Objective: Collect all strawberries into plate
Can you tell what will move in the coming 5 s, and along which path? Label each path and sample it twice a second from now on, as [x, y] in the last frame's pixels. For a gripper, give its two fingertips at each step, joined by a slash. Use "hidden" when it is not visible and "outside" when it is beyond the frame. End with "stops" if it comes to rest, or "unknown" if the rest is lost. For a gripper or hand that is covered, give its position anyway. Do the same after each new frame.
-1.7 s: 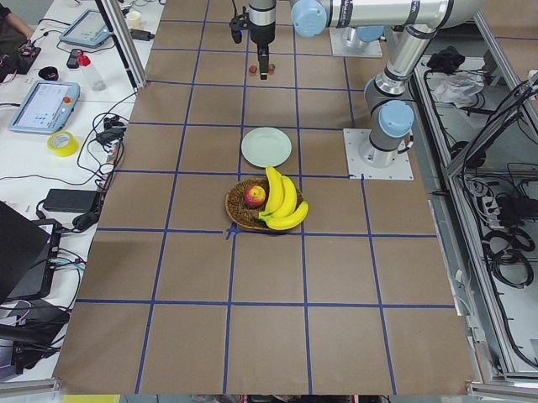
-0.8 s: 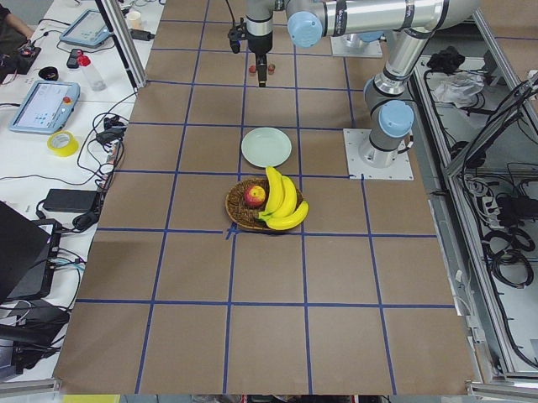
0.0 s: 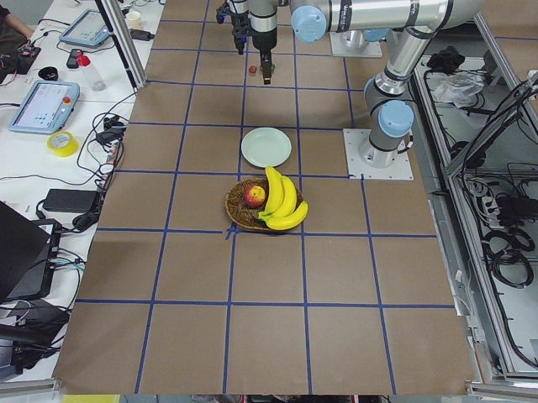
red strawberry: [262, 68] hidden hidden hidden [257, 86] [264, 98] [266, 102] stops
robot's right gripper: [241, 55]/[244, 44] [247, 74]/[250, 63] [251, 76]/[254, 68] [251, 75]/[252, 72] [255, 88]/[257, 84] [265, 104]/[266, 100] [265, 106]/[268, 99] [255, 88]/[258, 78] [251, 68]/[254, 56] [258, 72]/[261, 60] [260, 75]/[262, 64]

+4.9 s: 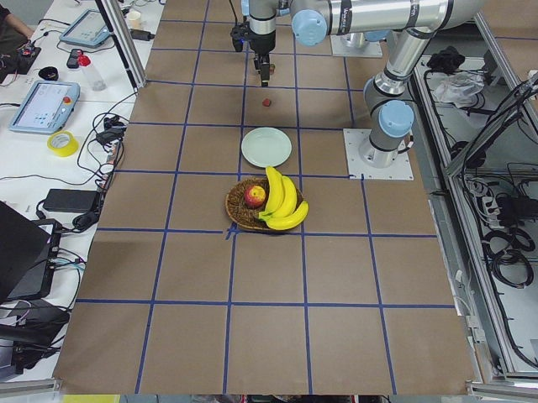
robot's left gripper: [265, 87]/[263, 70] [264, 89]/[262, 72] [263, 89]/[261, 72] [262, 89]/[260, 72] [262, 90]/[260, 73] [263, 93]/[260, 75] [263, 94]/[261, 77] [264, 92]/[261, 75] [262, 90]/[260, 72] [268, 82]/[266, 65] [272, 77]/[271, 60]
robot's right gripper: [260, 75]/[263, 64] [260, 73]/[261, 68] [254, 72]/[255, 68] [257, 86]/[259, 83] [258, 98]/[260, 96] [256, 98]/[260, 92] [251, 78]/[255, 68] [257, 66]/[261, 54] [266, 72]/[270, 61] [269, 74]/[271, 66] [267, 74]/[268, 70]

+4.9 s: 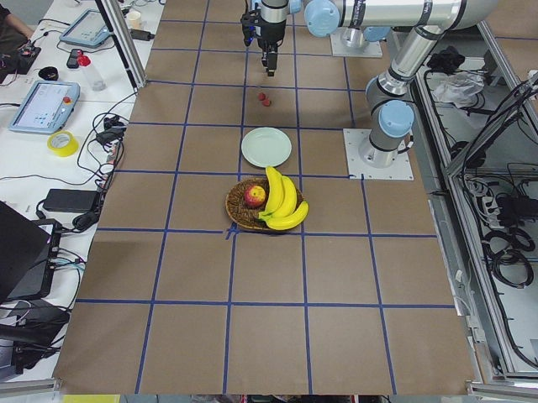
red strawberry: hidden hidden hidden [271, 95] [275, 100] [279, 105] stops
robot's left gripper: [271, 77]/[270, 60] [274, 77]/[272, 60] [274, 77]/[272, 60] [274, 78]/[272, 61] [274, 78]/[273, 62] [274, 82]/[272, 65] [275, 80]/[276, 64] [273, 80]/[276, 65] [268, 88]/[272, 73] [267, 95]/[271, 80] [263, 99]/[267, 84]
robot's right gripper: [268, 73]/[269, 69] [264, 79]/[266, 76] [265, 92]/[268, 90] [267, 96]/[270, 93] [262, 86]/[268, 78] [256, 55]/[262, 45] [251, 14]/[255, 3] outside outside outside outside

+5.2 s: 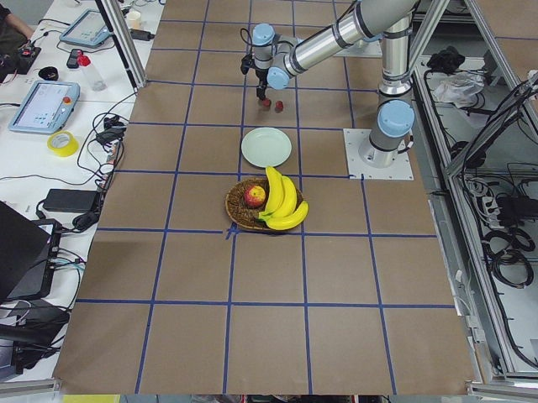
red strawberry: [262, 97] [262, 97] [262, 97] [262, 97] [262, 96] [261, 94] [258, 98] [253, 111] [252, 125] [254, 138] [257, 151]
robot's left gripper: [262, 100]/[267, 86] [263, 102]/[268, 90] [261, 101]/[266, 87] [262, 103]/[267, 89] [263, 103]/[267, 92] [263, 99]/[265, 94] [259, 98]/[260, 93] [255, 110]/[256, 105] [254, 134]/[255, 128] [262, 150]/[262, 144] [263, 154]/[263, 144]

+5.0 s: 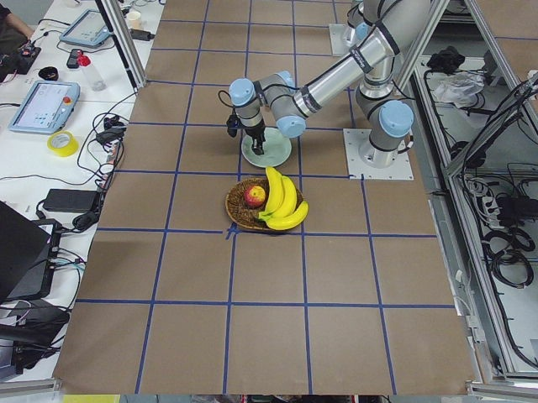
red strawberry: hidden [268, 102] [268, 102] [268, 102] [268, 102] [268, 102] [268, 104] [264, 118] [261, 131] [267, 150] [272, 160]
robot's left gripper: [262, 154]/[263, 143] [256, 143]/[259, 126] [260, 119]/[262, 104] [263, 107]/[265, 91] [266, 109]/[268, 94] [269, 111]/[270, 98] [267, 107]/[268, 101] [256, 106]/[257, 100] [259, 133]/[260, 126] [266, 144]/[267, 137] [261, 140]/[264, 121]

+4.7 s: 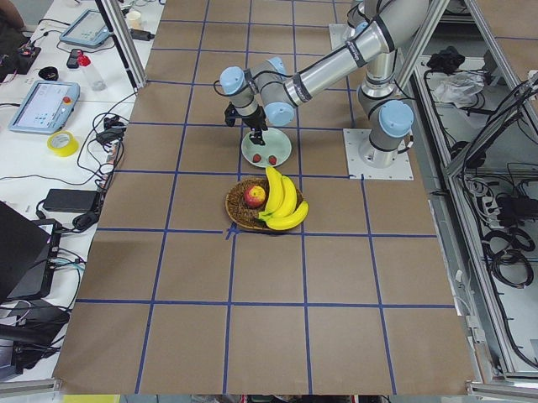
red strawberry: hidden hidden [279, 105] hidden hidden hidden hidden hidden hidden [258, 138] [253, 141]
robot's left gripper: [264, 145]/[266, 132] [261, 128]/[263, 110] [266, 110]/[266, 93] [278, 111]/[276, 95] [283, 115]/[279, 100] [280, 108]/[278, 102] [266, 107]/[264, 101] [261, 124]/[260, 117] [264, 133]/[263, 126] [265, 138]/[261, 121] [254, 125]/[252, 107]

